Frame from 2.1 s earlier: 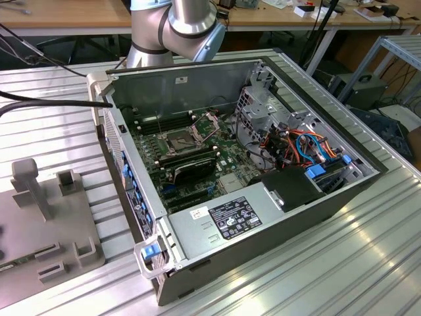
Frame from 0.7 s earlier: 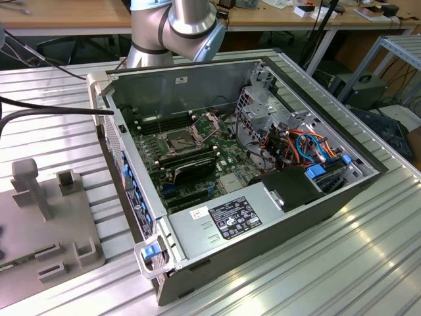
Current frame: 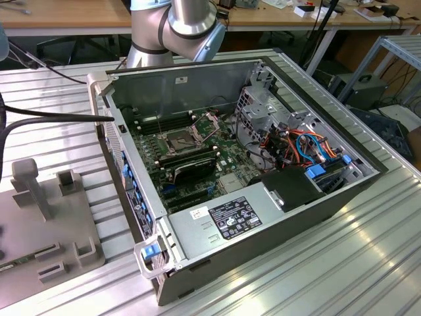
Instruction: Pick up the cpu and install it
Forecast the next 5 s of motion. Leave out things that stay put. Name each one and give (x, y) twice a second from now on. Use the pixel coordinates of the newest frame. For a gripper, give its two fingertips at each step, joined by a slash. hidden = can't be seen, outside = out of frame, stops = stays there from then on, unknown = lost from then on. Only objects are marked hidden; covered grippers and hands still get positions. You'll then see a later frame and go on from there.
gripper: outside outside outside outside outside outside outside outside stops

